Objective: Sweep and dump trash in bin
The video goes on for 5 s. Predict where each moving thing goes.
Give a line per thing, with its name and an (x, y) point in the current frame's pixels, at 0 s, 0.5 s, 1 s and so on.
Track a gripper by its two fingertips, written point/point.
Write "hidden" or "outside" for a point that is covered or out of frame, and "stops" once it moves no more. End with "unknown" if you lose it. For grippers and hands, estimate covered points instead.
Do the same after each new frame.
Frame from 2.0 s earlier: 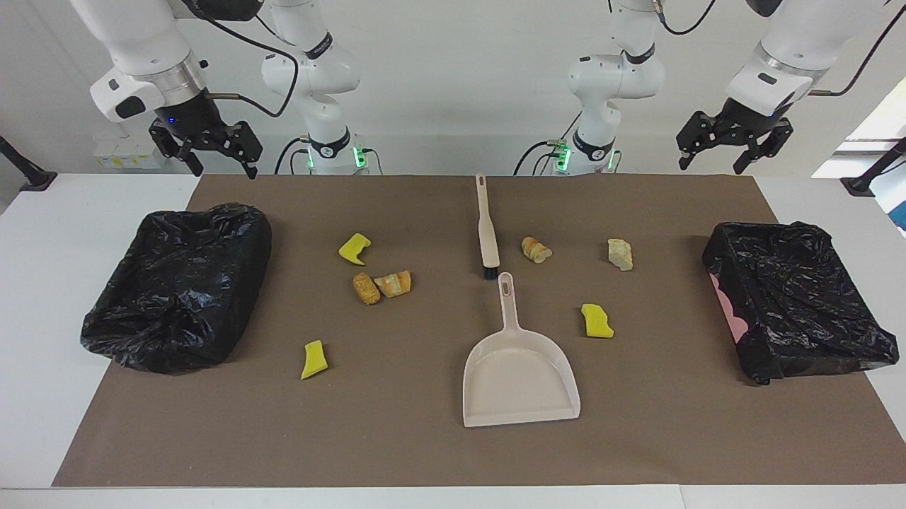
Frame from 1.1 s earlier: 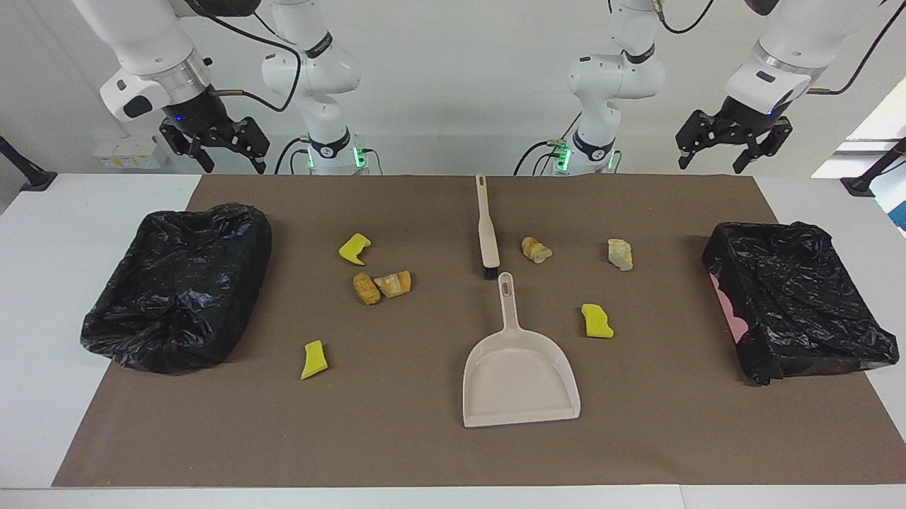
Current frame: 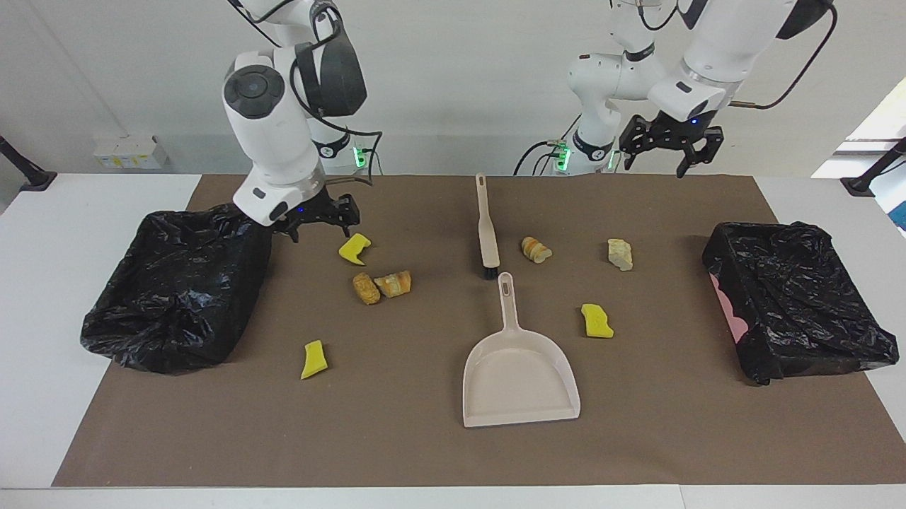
beige dustpan: (518, 368) (518, 368) (518, 368) (518, 368) (517, 368) (505, 370) (470, 367) (443, 340) (445, 304) (449, 277) (461, 276)
beige hand brush: (487, 230) (487, 230) (487, 230) hidden hidden hidden (505, 233) (580, 232) (632, 239) (650, 239) (619, 233)
robot's left gripper: (630, 168)/(678, 174) (544, 176)/(586, 179) (491, 177)/(528, 179) (463, 193)/(496, 195) (469, 197)/(490, 198) (478, 197)/(488, 197) (490, 200)/(499, 200) (555, 191)/(565, 189) (611, 205)/(620, 201) (624, 202)/(633, 198) (596, 196)/(605, 193)
robot's right gripper: (299, 239)/(346, 234) (368, 274)/(412, 269) (435, 296)/(477, 292) (473, 313)/(513, 310) (493, 311)/(520, 307) (489, 310)/(502, 308) (445, 304)/(459, 301) (395, 289)/(407, 281) (391, 276)/(397, 264) (402, 264)/(403, 253) (413, 268)/(413, 257)

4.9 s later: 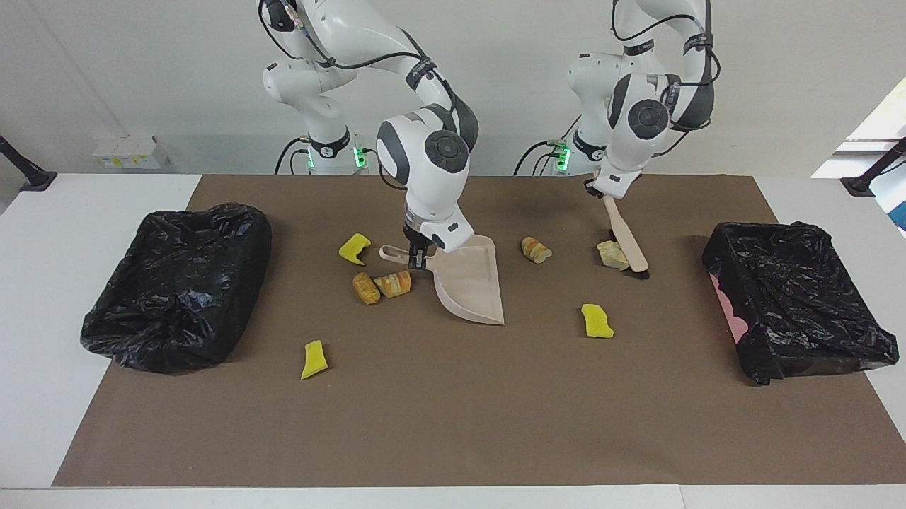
beige dustpan: (460, 276) (465, 276) (468, 277) (471, 279) (472, 282) (472, 285) (473, 285) (477, 283) (479, 283) (481, 284) (482, 291)
beige hand brush: (624, 233) (579, 234) (544, 241) (514, 244) (504, 257) (558, 282) (629, 302) (619, 299) (568, 278) (515, 256) (525, 259)
small croissant piece: (535, 250) (534, 250) (518, 247) (506, 247) (508, 250) (510, 255) (512, 255) (515, 253) (511, 251) (492, 248) (493, 260)
pale bread chunk: (613, 255) (571, 256) (535, 261) (499, 268) (491, 279) (491, 279) (493, 279) (496, 277) (493, 275) (474, 271) (476, 279)
yellow sponge piece: (597, 321) (597, 321) (597, 321) (597, 321) (597, 321) (597, 321) (597, 321) (585, 313) (546, 293) (494, 272) (499, 283)
robot's left gripper: (601, 196)/(611, 193) (558, 198)/(567, 196) (525, 208)/(533, 207) (497, 206)/(506, 206) (478, 217)/(488, 218) (530, 244)/(540, 243) (605, 259)/(614, 258) (612, 260)/(622, 260) (564, 235)/(573, 238) (514, 214)/(523, 217) (517, 218)/(527, 221)
robot's right gripper: (412, 268)/(413, 256) (415, 270)/(415, 259) (418, 272)/(419, 261) (420, 274)/(421, 263) (422, 273)/(423, 262) (422, 274)/(424, 263) (422, 274)/(424, 263) (427, 272)/(429, 261) (430, 273)/(432, 262) stops

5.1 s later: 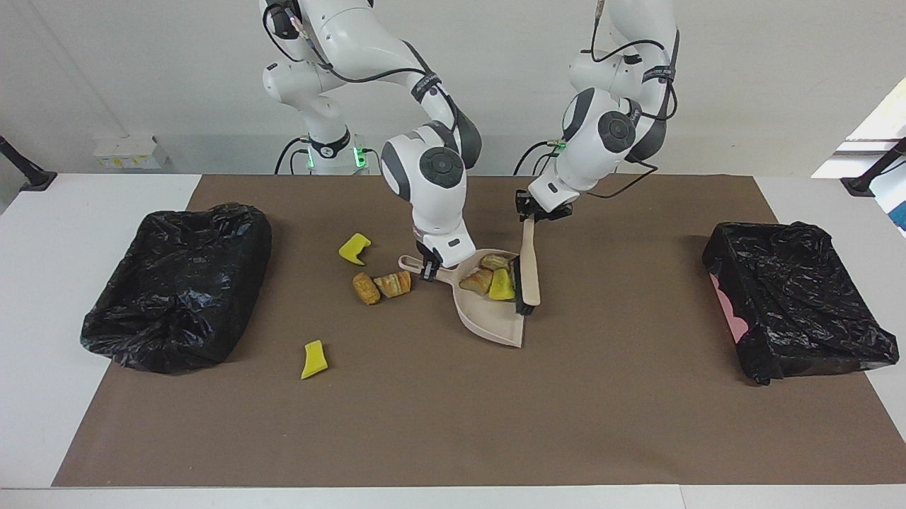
beige dustpan: (483, 293) (477, 299) (454, 303) (412, 303) (345, 300) (259, 293) (179, 269) (131, 252) (107, 238) (118, 237) (177, 251)
beige hand brush: (528, 260) (557, 270) (542, 246) (511, 208) (498, 196) stops
small croissant piece: (494, 263) (490, 269) (470, 271) (428, 269) (366, 265) (287, 258) (220, 242) (199, 241) (193, 234) (195, 230) hidden
pale bread chunk: (477, 281) (472, 287) (451, 291) (409, 292) (343, 289) (261, 281) (186, 261) (155, 248) (163, 252) (176, 264) (176, 269)
yellow sponge piece: (501, 286) (507, 294) (487, 297) (445, 296) (378, 294) (294, 288) (220, 270) (193, 264) (192, 270) (198, 274) hidden
robot's left gripper: (522, 220)/(531, 222) (544, 230)/(554, 230) (525, 207)/(535, 207) (498, 173)/(507, 172) (487, 165)/(496, 165) (484, 162)/(493, 162) (480, 164)/(496, 162) (476, 180)/(508, 178) (532, 199)/(573, 204) (613, 194)/(663, 199) (684, 189)/(738, 193)
robot's right gripper: (430, 279)/(433, 268) (423, 284)/(426, 273) (405, 290)/(409, 278) (352, 294)/(357, 281) (285, 292)/(290, 279) (186, 280)/(193, 267) (85, 244)/(94, 231) (30, 216)/(39, 203) (40, 203)/(50, 191) (24, 187)/(35, 175) (100, 219)/(109, 208)

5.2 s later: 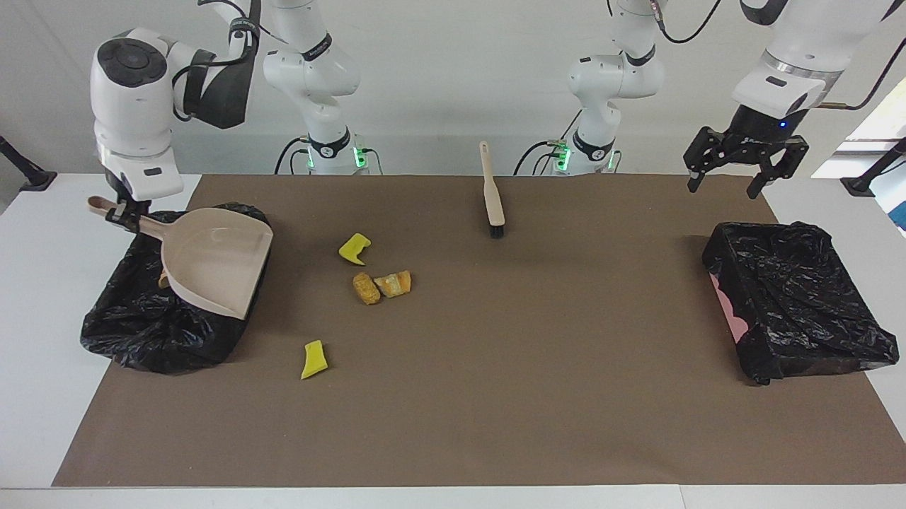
beige dustpan: (207, 257) (299, 283) (381, 309) (432, 325) (473, 335) (498, 338) stops
robot's left gripper: (695, 189)/(750, 194) (701, 184)/(755, 189) (697, 180)/(751, 185) (696, 172)/(748, 176) (698, 172)/(750, 176) (698, 172)/(751, 176) (698, 182)/(751, 186) (622, 228)/(674, 238) (508, 270)/(553, 276) (483, 286)/(523, 291) (473, 284)/(511, 288)
robot's right gripper: (135, 231)/(143, 219) (238, 254)/(246, 243) (336, 264)/(347, 256) (402, 267)/(415, 263) (459, 279)/(472, 278) (483, 281)/(503, 280) (466, 228)/(505, 225) (472, 193)/(504, 187) (476, 177)/(501, 174) (479, 170)/(500, 168) (483, 171)/(491, 171)

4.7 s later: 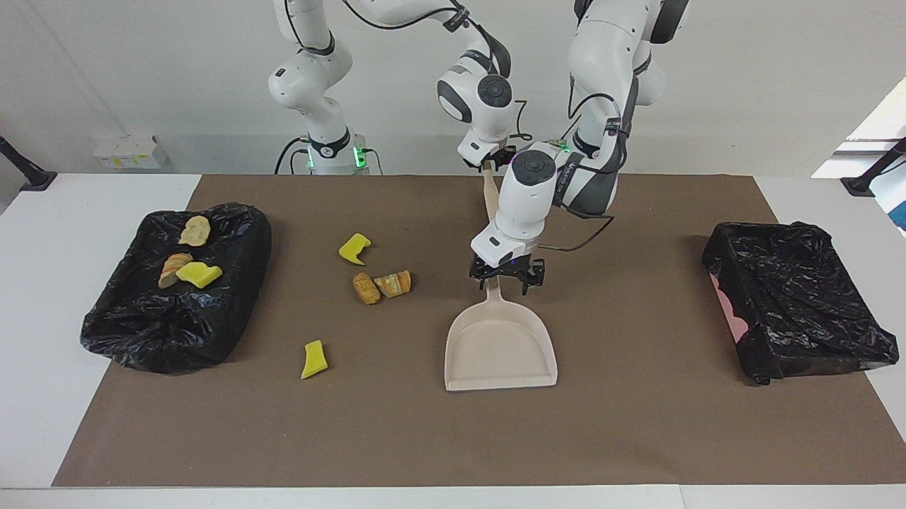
beige dustpan: (498, 338) (498, 338) (496, 339) (507, 327) (508, 315) (506, 302) (501, 292) stops
beige hand brush: (493, 192) (482, 200) (445, 213) (385, 234) (343, 237) (353, 239) (370, 254) (403, 267) (452, 260) (436, 261) (364, 286)
curved yellow sponge piece: (354, 249) (354, 249) (354, 249) (354, 249) (355, 249) (365, 254) (384, 270) (420, 286) (480, 299) (505, 306) (509, 306)
brown bread roll: (367, 288) (367, 288) (367, 288) (367, 288) (367, 288) (367, 288) (380, 300) (409, 318) (385, 350) (371, 362) (372, 362)
striped croissant piece: (394, 284) (394, 284) (394, 284) (394, 284) (394, 284) (394, 284) (407, 293) (437, 305) (451, 312) stops
robot's left gripper: (483, 288)/(522, 292) (477, 287)/(507, 289) (488, 289)/(502, 290) (520, 271)/(533, 275) (537, 266)/(548, 274) (548, 266)/(555, 277) (544, 268)/(549, 279) (538, 263)/(542, 274) stops
robot's right gripper: (480, 170)/(497, 169) (481, 174)/(490, 174) (449, 180)/(458, 182) (394, 202)/(404, 204) (357, 195)/(365, 199) (361, 198)/(369, 201) (384, 221)/(392, 224) (410, 234)/(419, 237) (458, 226)/(467, 225) (442, 219)/(452, 218) (363, 243)/(373, 243)

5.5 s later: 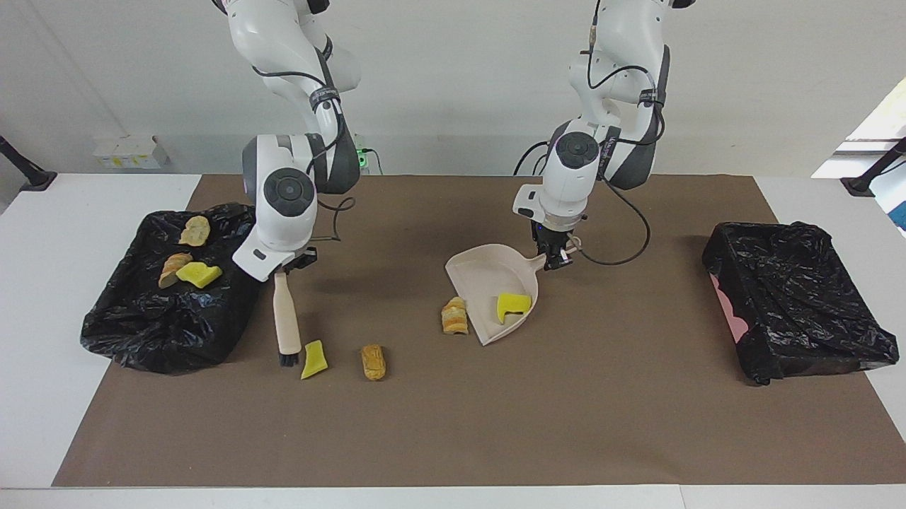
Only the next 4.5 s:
beige dustpan: (497, 287) (497, 287) (498, 288) (498, 288) (498, 288) (500, 289) (506, 291) (513, 292) (517, 291) (536, 293)
beige hand brush: (286, 315) (292, 347) (357, 346) (413, 330) (451, 303) (454, 286) (433, 285) (446, 279) (478, 259) (463, 263)
curved yellow sponge piece: (512, 305) (514, 305) (515, 305) (515, 303) (516, 293) (518, 288) (524, 289) (529, 290) (532, 290) (548, 292)
yellow sponge piece: (314, 359) (318, 358) (372, 347) (429, 329) (466, 300) (479, 294) (478, 305) (489, 302) (504, 289) (507, 286)
brown bread roll: (372, 362) (372, 362) (393, 359) (451, 345) (494, 321) (515, 310) (519, 311) (525, 312) (526, 311) (543, 314)
striped croissant piece: (454, 315) (454, 315) (454, 315) (459, 310) (477, 285) (487, 274) (492, 275) (501, 274) (508, 272) (526, 270)
robot's left gripper: (541, 259)/(547, 269) (542, 259)/(548, 269) (542, 259)/(549, 269) (542, 259)/(549, 269) (542, 259)/(549, 269) (545, 260)/(551, 270) (550, 262)/(557, 272) (558, 264)/(564, 275) (562, 266)/(568, 276) (581, 270)/(586, 281)
robot's right gripper: (274, 272)/(285, 271) (274, 303)/(285, 301) (330, 305)/(341, 302) (387, 295)/(396, 291) (421, 271)/(429, 265) (433, 258)/(441, 252) (400, 251)/(410, 246) (430, 252)/(439, 249) (458, 226)/(466, 222) (440, 230)/(449, 226)

